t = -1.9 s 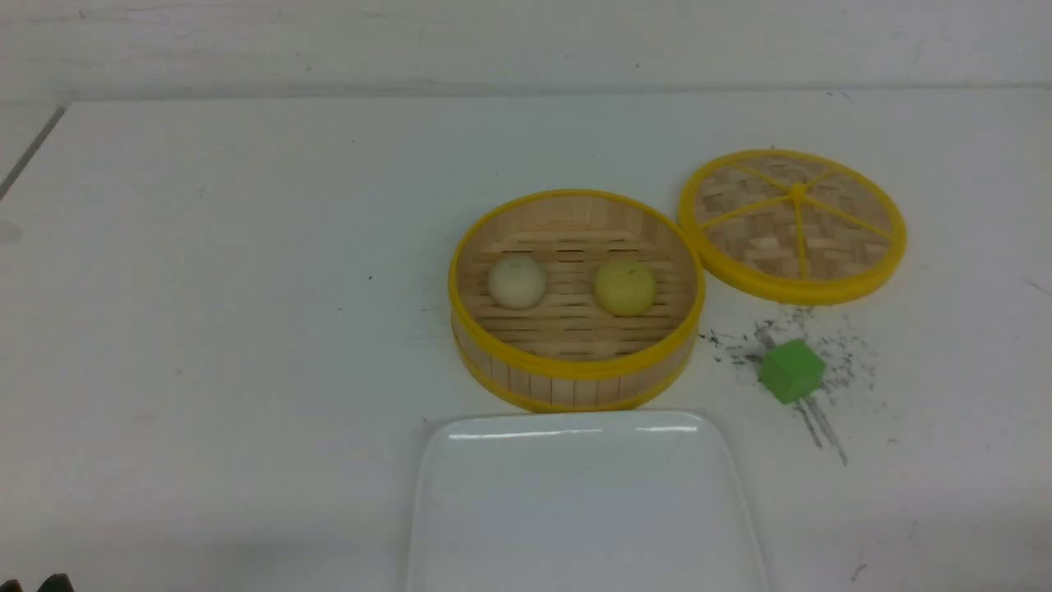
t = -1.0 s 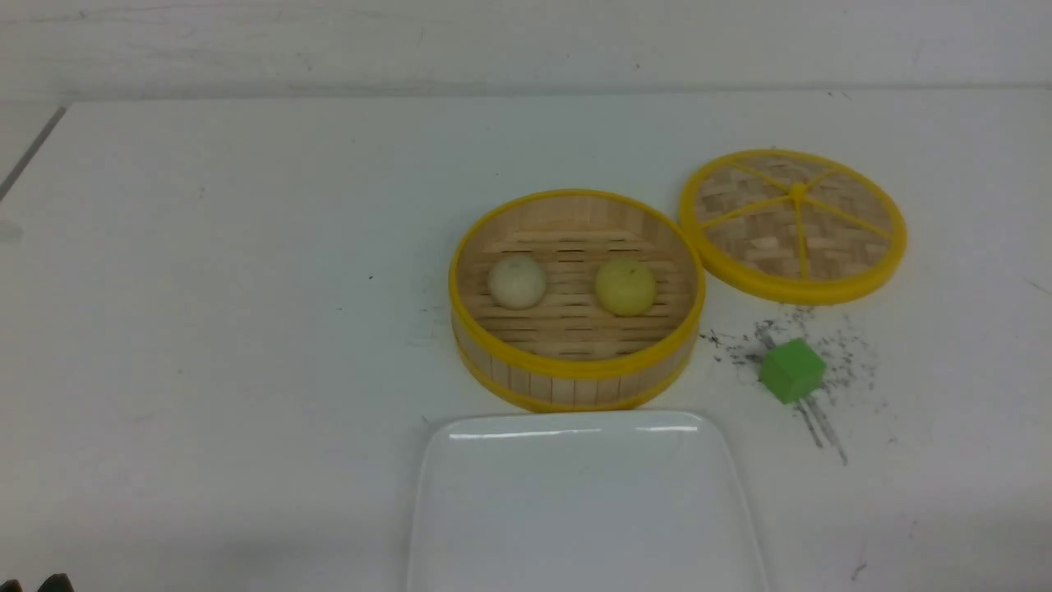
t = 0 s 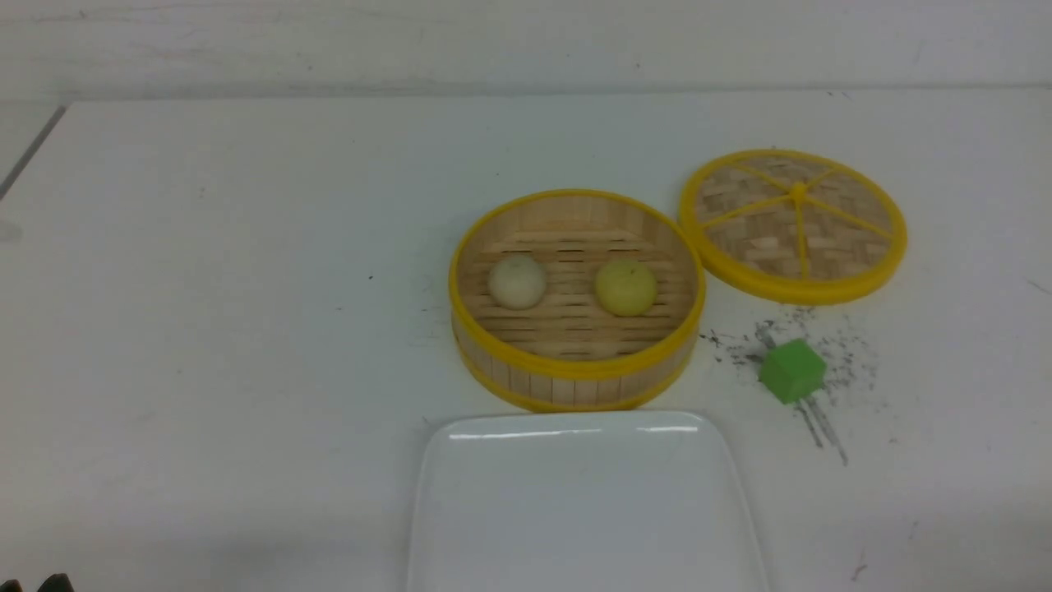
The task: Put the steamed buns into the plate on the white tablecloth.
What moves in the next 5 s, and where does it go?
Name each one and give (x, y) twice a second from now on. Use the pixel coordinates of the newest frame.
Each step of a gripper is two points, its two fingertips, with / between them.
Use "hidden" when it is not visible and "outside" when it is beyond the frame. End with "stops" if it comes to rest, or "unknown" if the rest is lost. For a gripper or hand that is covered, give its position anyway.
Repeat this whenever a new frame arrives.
yellow steamed bun: (625, 288) (625, 288) (625, 288) (625, 288) (625, 288) (625, 288) (625, 288) (633, 280) (705, 324) (703, 392) (677, 463)
robot's left gripper: outside outside outside/(69, 590) (86, 541)/(83, 515) (191, 552)/(191, 552) (205, 580)/(208, 579) (199, 565)/(222, 548) (191, 564)/(228, 538) (184, 567)/(221, 542) (182, 541)/(219, 515) (205, 327)/(240, 306)
robot's right gripper: outside outside outside outside (947, 411)/(950, 411) (689, 357)/(692, 356) (614, 271)/(656, 258) (619, 289)/(642, 281) (739, 262)/(744, 260) (643, 536)/(675, 518) (750, 382)/(796, 355)

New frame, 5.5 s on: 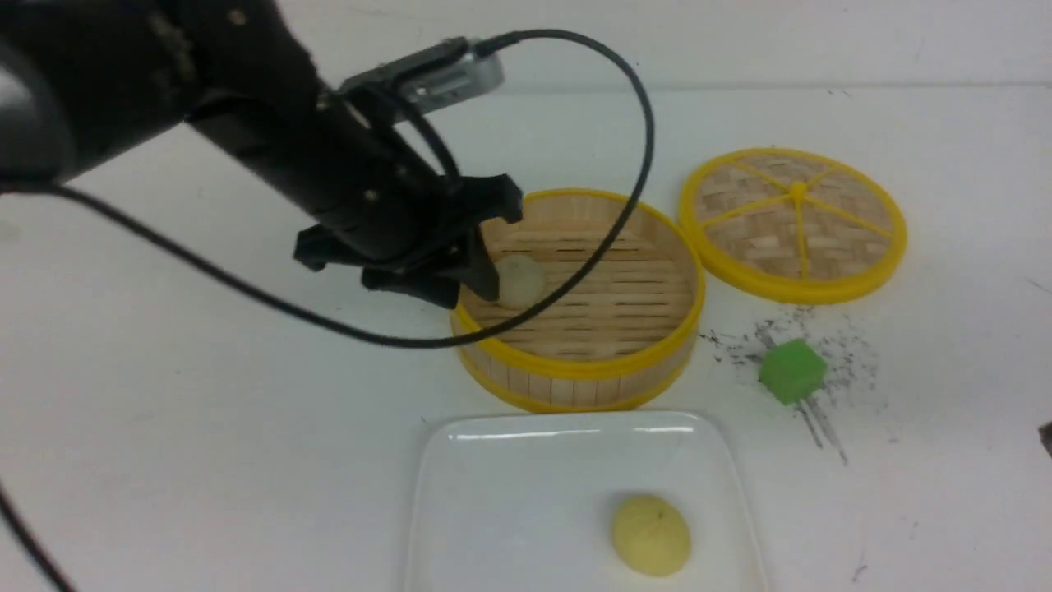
white steamed bun: (516, 281) (516, 281) (515, 285) (516, 178) (517, 271) (533, 515) (538, 527) stops
robot's left gripper: (460, 296)/(497, 290) (495, 242)/(535, 249) (504, 280)/(540, 285) (519, 251)/(522, 251) (483, 224)/(488, 224) (532, 510)/(548, 515) (524, 447)/(584, 460) (542, 419)/(578, 427) (559, 419)/(559, 419) (558, 418)/(558, 418) (546, 408)/(548, 409)
robot's right gripper: outside (1022, 479)/(1023, 479) (1006, 470)/(1008, 469) (998, 454)/(1000, 453) (993, 452)/(997, 451) (988, 454)/(994, 452) outside outside outside outside outside

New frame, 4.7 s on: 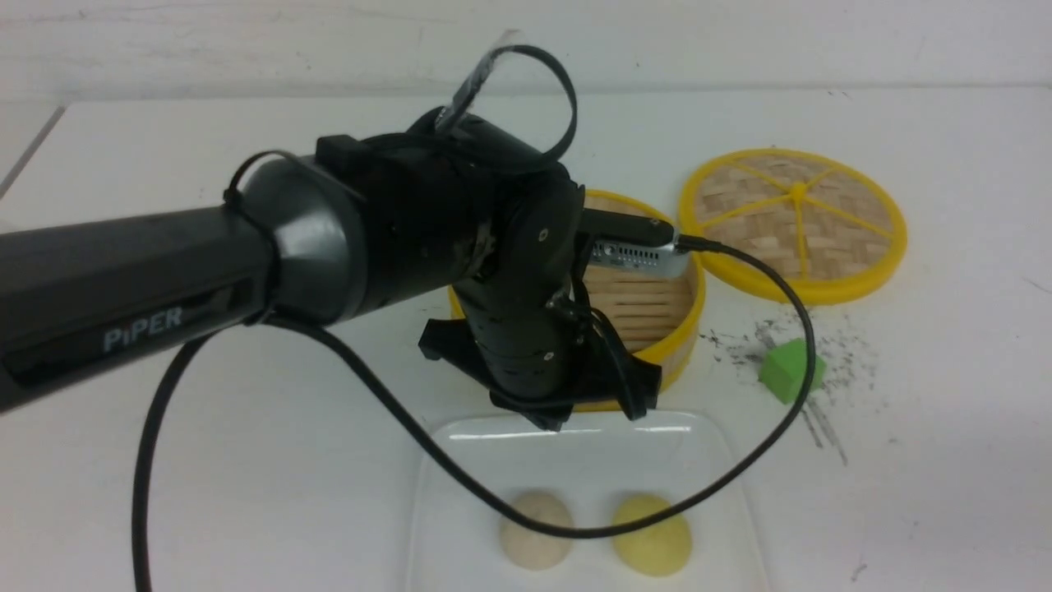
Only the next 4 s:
robot's left gripper: (555, 416)/(556, 416) (540, 400)/(542, 401) (420, 269)/(423, 270) (181, 393)/(185, 394) (212, 376)/(215, 377) (181, 385)/(187, 386) (88, 504)/(96, 504) outside outside

